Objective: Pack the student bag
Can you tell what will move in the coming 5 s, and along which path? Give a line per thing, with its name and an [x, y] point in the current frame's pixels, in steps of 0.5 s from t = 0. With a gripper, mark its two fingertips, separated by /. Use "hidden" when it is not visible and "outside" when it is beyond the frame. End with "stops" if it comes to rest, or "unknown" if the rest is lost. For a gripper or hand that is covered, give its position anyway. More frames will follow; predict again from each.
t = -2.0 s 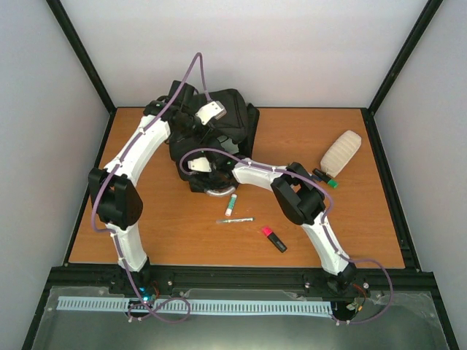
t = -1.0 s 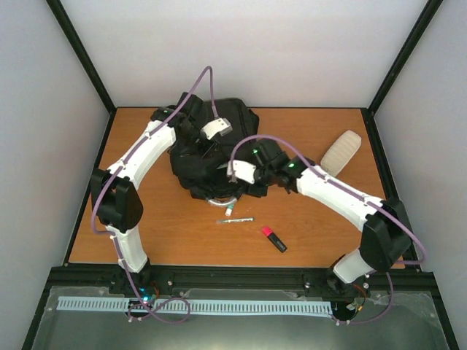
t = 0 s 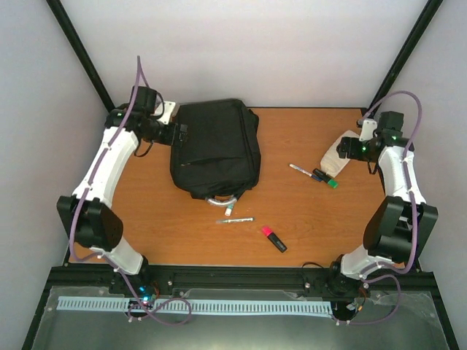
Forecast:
beige quilted pencil case: [341, 153] [341, 153] [341, 153] [340, 152] [334, 147] [328, 142] [327, 143] [322, 140] [320, 137] stops
robot's left gripper: [164, 135]/[189, 139] [164, 163]/[189, 163] [153, 162]/[180, 158] [148, 163]/[176, 159] stops
robot's right gripper: [338, 149]/[359, 152] [340, 160]/[356, 168] [335, 164]/[352, 175] [336, 160]/[352, 171] [332, 157]/[347, 167] [325, 145]/[337, 150] [321, 146]/[336, 151] [314, 145]/[328, 151] [316, 145]/[326, 147] [327, 145]/[342, 146] [303, 131]/[325, 129]

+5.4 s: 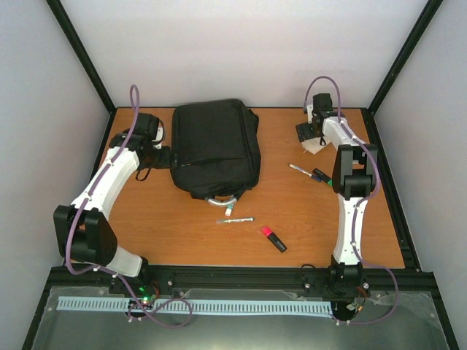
beige quilted pencil case: [320, 136] [323, 138] [336, 139] [340, 137] [343, 135] [341, 130] [338, 126] [319, 125] [302, 143] [289, 166] [287, 172]
robot's left gripper: [148, 163]/[175, 161] [152, 165]/[179, 162] [153, 164]/[179, 161] [153, 163]/[180, 160] [152, 165]/[179, 162] [152, 166]/[179, 165] [157, 166]/[183, 166] [185, 161]/[196, 167] [211, 173]/[217, 186] [215, 175]/[220, 189] [215, 180]/[217, 186]
robot's right gripper: [300, 136]/[322, 130] [305, 144]/[328, 137] [321, 151]/[346, 145] [330, 149]/[354, 149] [340, 141]/[363, 143] [333, 151]/[355, 153] [340, 146]/[348, 147] [330, 134]/[336, 134] [296, 169]/[301, 170] [294, 186]/[298, 187] [294, 190]/[298, 191]

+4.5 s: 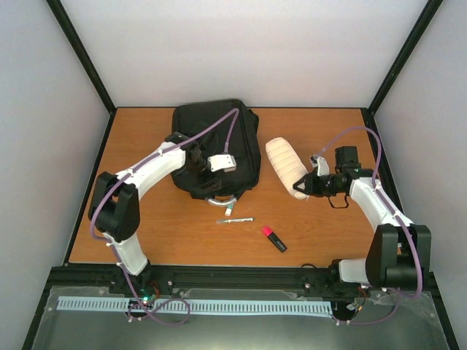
black backpack: [215, 149] [218, 148] [221, 147] [224, 146] stops
beige quilted pencil case: [288, 168] [287, 172] [285, 177] [279, 179] [268, 174] [258, 165] [255, 168] [253, 172] stops
robot's left gripper: [215, 175]/[220, 189] [215, 181]/[217, 185] [230, 157]/[230, 157] [235, 150]/[235, 151] [236, 149]/[236, 149] [235, 149]/[236, 149] [235, 150]/[235, 150] [235, 153]/[235, 153] stops
robot's right gripper: [294, 187]/[298, 188] [294, 190]/[298, 191] [291, 194]/[294, 195] [289, 200]/[292, 201] [277, 189]/[279, 190] [258, 175]/[261, 176] [254, 173]/[265, 174] [259, 179]/[272, 177] [259, 172]/[274, 165] [274, 182]/[276, 178] [271, 211]/[271, 210]

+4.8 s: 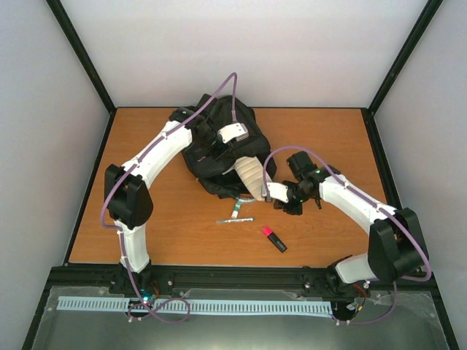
beige quilted pencil case: [252, 176] [248, 168] [240, 161] hidden hidden hidden hidden hidden hidden hidden hidden
robot's left gripper: [235, 156]/[235, 156] [235, 158]/[235, 158] [235, 158]/[235, 159] [235, 158]/[235, 159] [234, 159]/[234, 159] [229, 154]/[234, 162] [191, 170]/[200, 182] [183, 191]/[190, 198] [190, 191]/[194, 195] [191, 190]/[195, 193] [187, 185]/[193, 191]
robot's right gripper: [276, 207]/[276, 206] [262, 191]/[262, 190] [250, 177]/[249, 175] [244, 166]/[244, 163] [246, 182]/[246, 173] [255, 200]/[256, 188] [256, 176]/[260, 162] [243, 175]/[249, 164] [240, 171]/[247, 160] stops

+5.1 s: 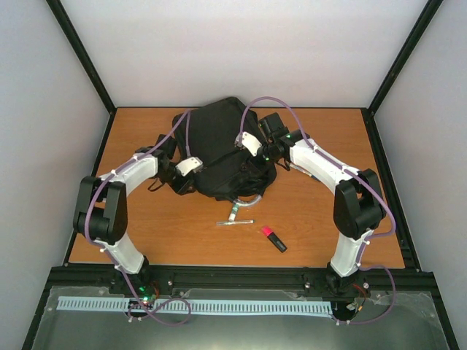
green and white glue stick: [233, 211] [233, 211] [234, 211] [238, 212] [243, 214] stops
robot's left gripper: [188, 185]/[194, 191] [194, 190]/[194, 190] [192, 195]/[192, 195] [199, 201]/[199, 202] [204, 199]/[205, 199] [204, 201]/[204, 201] [206, 200]/[207, 201] [208, 198]/[209, 199] [216, 200]/[217, 202] [206, 189]/[210, 190] [200, 181]/[205, 190]
robot's right gripper: [241, 170]/[247, 159] [241, 171]/[248, 161] [241, 171]/[249, 160] [241, 170]/[248, 160] [240, 168]/[248, 158] [240, 188]/[243, 169] [227, 203]/[222, 183] [218, 189]/[217, 188] [218, 187]/[218, 185] [232, 189]/[233, 175] [245, 195]/[248, 184]

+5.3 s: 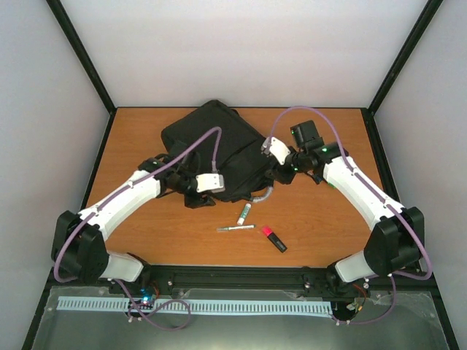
black backpack: [220, 151] [221, 151] [222, 149] [226, 143] [227, 142] stops
robot's left gripper: [213, 191]/[214, 204] [221, 193]/[221, 205] [224, 191]/[224, 192] [240, 167]/[240, 168] [244, 167]/[244, 168] [244, 167]/[245, 168] [246, 167]/[246, 167] [246, 167]/[246, 167] [246, 169]/[246, 169] stops
robot's right gripper: [266, 175]/[272, 165] [272, 171]/[279, 162] [271, 174]/[279, 165] [270, 175]/[277, 170] [253, 181]/[258, 176] [249, 180]/[255, 174] [248, 180]/[255, 174] [252, 178]/[253, 178] [254, 182]/[254, 182] [254, 183]/[255, 182] [253, 186]/[253, 185]

